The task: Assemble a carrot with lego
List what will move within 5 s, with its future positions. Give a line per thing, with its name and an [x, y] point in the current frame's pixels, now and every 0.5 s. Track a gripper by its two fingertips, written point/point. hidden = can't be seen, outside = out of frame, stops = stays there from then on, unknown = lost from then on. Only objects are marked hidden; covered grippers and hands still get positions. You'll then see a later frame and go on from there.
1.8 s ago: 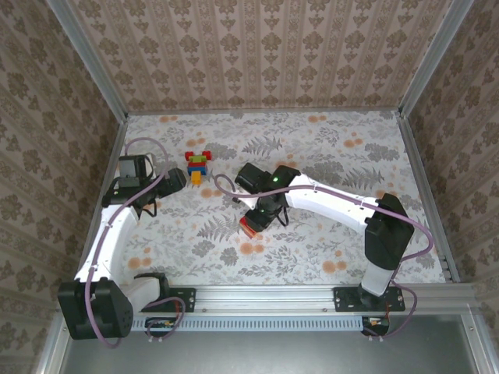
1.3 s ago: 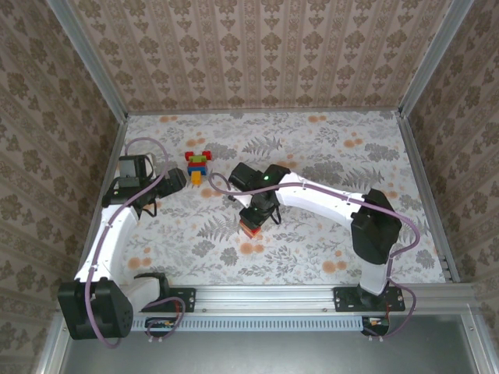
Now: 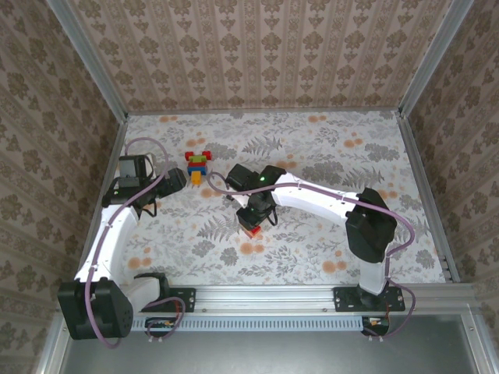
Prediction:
long green lego brick: hidden hidden hidden hidden hidden [279, 181] [279, 181] [279, 181] [281, 180] [284, 182] [276, 193]
robot's right gripper: [248, 225]/[254, 220] [248, 226]/[253, 221] [248, 227]/[253, 222] [246, 227]/[253, 219] [242, 230]/[254, 216] [265, 191]/[281, 179] [276, 182]/[290, 170] [276, 184]/[289, 173] [276, 183]/[286, 175] [279, 183]/[285, 179] [266, 203]/[272, 198]

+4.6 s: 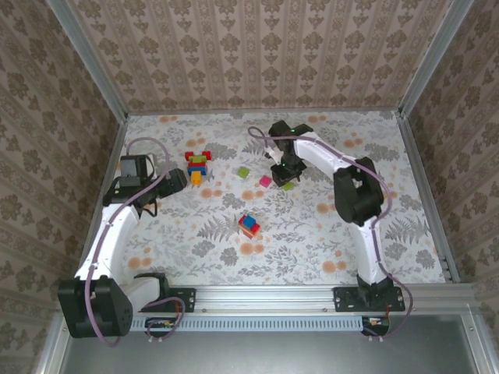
red and orange lego stack: [249, 226] [249, 226] [249, 226] [249, 226] [249, 226] [249, 226] [249, 226] [249, 226] [257, 234] [261, 239] [261, 240]
long green lego brick: [285, 183] [274, 195] [263, 207] [252, 219] [251, 220] [249, 221] [249, 221] [249, 221] [257, 229] [261, 232] [262, 233]
robot's right gripper: [281, 184]/[287, 181] [260, 210]/[266, 205] [250, 220]/[256, 214] [248, 221]/[253, 216] [247, 223]/[252, 217] [247, 224]/[252, 218] [248, 226]/[253, 219] [248, 226]/[253, 220] [255, 232]/[260, 225] [258, 237]/[262, 229] [256, 241]/[264, 225]

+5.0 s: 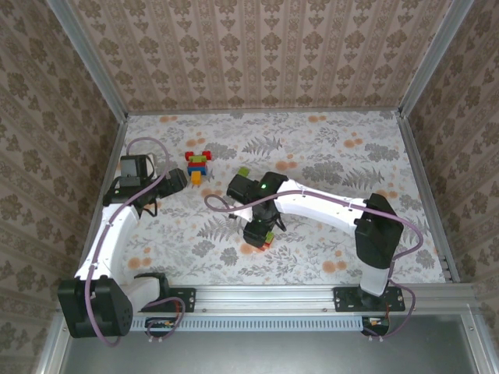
robot's left gripper: [155, 189]/[180, 179] [155, 189]/[180, 179] [156, 189]/[181, 179] [156, 189]/[181, 179] [156, 189]/[181, 179] [156, 189]/[181, 179] [185, 181]/[202, 172] [222, 179]/[234, 172] [224, 192]/[243, 202] [231, 201]/[247, 218] [233, 215]/[245, 234]
robot's right gripper: [256, 241]/[264, 225] [254, 213]/[266, 194] [259, 176]/[273, 164] [260, 180]/[272, 168] [262, 188]/[273, 178] [264, 186]/[270, 181] [270, 183]/[276, 178] [277, 193]/[282, 188] [274, 196]/[281, 191] [280, 196]/[286, 191] [281, 200]/[288, 195]

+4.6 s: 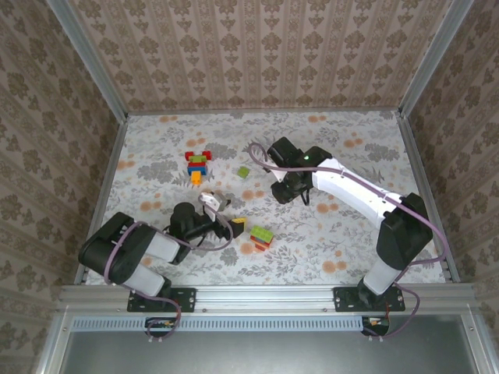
long green lego brick: [262, 233] [262, 233] [263, 233] [263, 233] [263, 234] [263, 235] [263, 235] [265, 233] [268, 229] stops
robot's left gripper: [230, 202]/[245, 219] [235, 216]/[247, 236] [245, 221]/[254, 243] [255, 219]/[261, 242] [261, 227]/[262, 248] [263, 234]/[262, 248] [264, 235]/[263, 247] [266, 235]/[265, 243] [269, 229]/[270, 238] stops
robot's right gripper: [281, 197]/[287, 192] [282, 201]/[288, 196] [283, 201]/[290, 196] [286, 208]/[293, 202] [288, 211]/[295, 205] [288, 213]/[295, 207] [286, 221]/[292, 215] [285, 227]/[290, 220] [281, 227]/[287, 220] [280, 227]/[288, 224] [275, 226]/[284, 224]

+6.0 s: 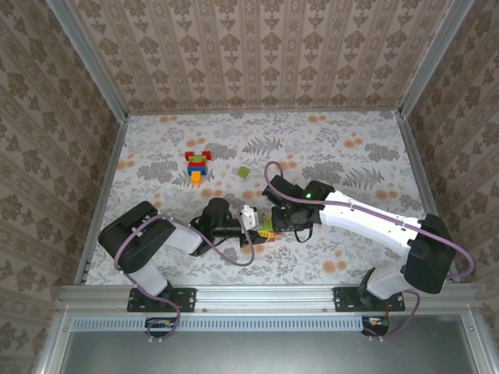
pink lego brick: hidden hidden hidden hidden [279, 221] [280, 220] [280, 219] [281, 218] [280, 214] [279, 210] [276, 206]
robot's left gripper: [270, 225]/[271, 234] [270, 224]/[272, 233] [270, 224]/[271, 233] [271, 223]/[272, 232] [271, 222]/[272, 231] [265, 225]/[268, 241] [255, 222]/[261, 246] [251, 222]/[259, 246] stops
robot's right gripper: [279, 225]/[288, 224] [278, 224]/[287, 224] [277, 225]/[286, 224] [277, 224]/[287, 223] [271, 221]/[290, 219] [281, 217]/[302, 215] [294, 237]/[314, 235] [292, 231]/[312, 230] [293, 228]/[313, 227] [294, 220]/[313, 219] [290, 210]/[309, 209]

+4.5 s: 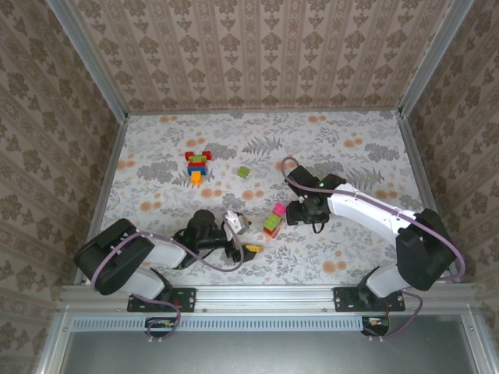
pink lego brick: [279, 210] [276, 206] [271, 204] [265, 205] [260, 210] stops
robot's right gripper: [294, 220]/[313, 219] [290, 210]/[309, 209] [283, 202]/[302, 200] [276, 200]/[293, 198] [270, 203]/[287, 199] [249, 165]/[266, 158] [241, 172]/[255, 163] [239, 177]/[252, 169] [237, 177]/[249, 169] stops

